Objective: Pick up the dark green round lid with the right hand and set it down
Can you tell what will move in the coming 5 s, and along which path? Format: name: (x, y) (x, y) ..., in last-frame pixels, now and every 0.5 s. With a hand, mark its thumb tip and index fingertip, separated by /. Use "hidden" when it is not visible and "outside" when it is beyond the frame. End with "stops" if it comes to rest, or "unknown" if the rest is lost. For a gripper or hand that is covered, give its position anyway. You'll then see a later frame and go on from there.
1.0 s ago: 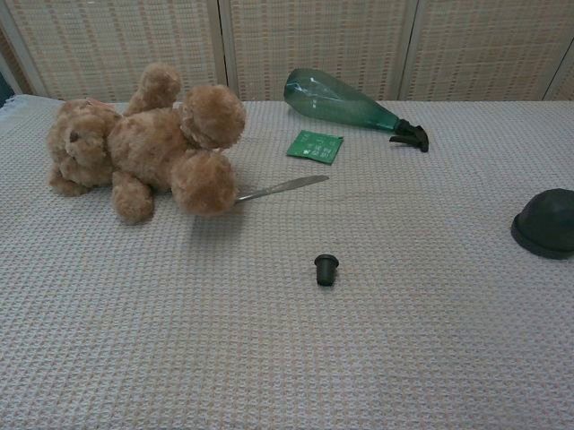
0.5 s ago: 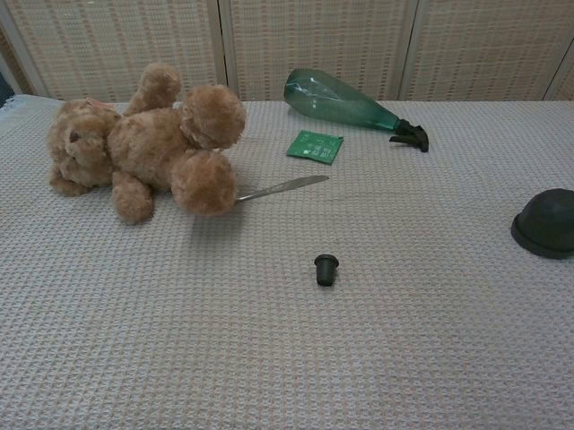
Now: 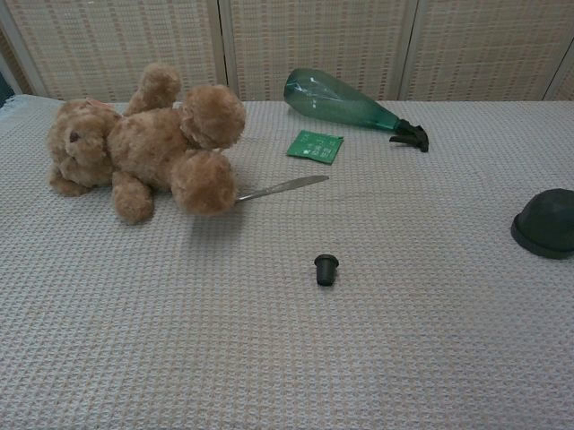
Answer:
dark green round lid: (553, 220) (553, 220) (553, 220) (559, 223) (570, 226) (572, 193) (569, 115) hidden (572, 110) (572, 209) (559, 219)
dark green round dice tray: (547, 234) (547, 234) (547, 234) (552, 236) (565, 239) (565, 204) (543, 122) hidden (549, 117) (567, 218) (550, 232)
right five-fingered robot hand: outside (572, 219)/(539, 152) (572, 235)/(513, 175) (571, 237)/(510, 193) (572, 239)/(531, 210) (572, 209)/(539, 177) (572, 134)/(526, 83) outside (572, 130)/(535, 75) (572, 224)/(541, 187) (570, 238)/(524, 194)

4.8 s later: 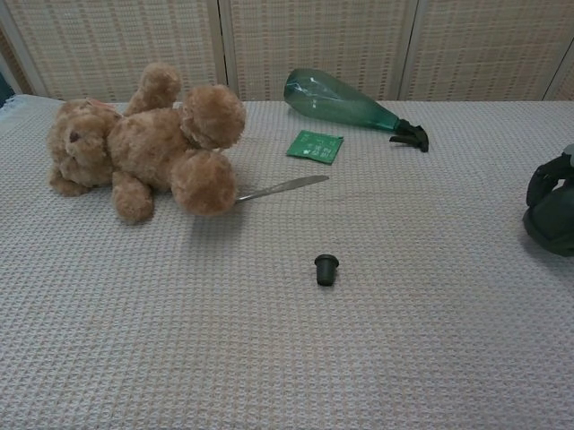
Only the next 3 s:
dark green round lid: (566, 218) (547, 220) (536, 221) (537, 222) (536, 219) (569, 217) hidden
dark green round dice tray: (557, 230) (539, 234) (528, 236) stops
right five-fingered robot hand: (572, 237)/(530, 203) (566, 239)/(514, 181) (564, 237)/(513, 161) (563, 235)/(527, 174) (561, 229)/(535, 186) (572, 228)/(568, 182) outside

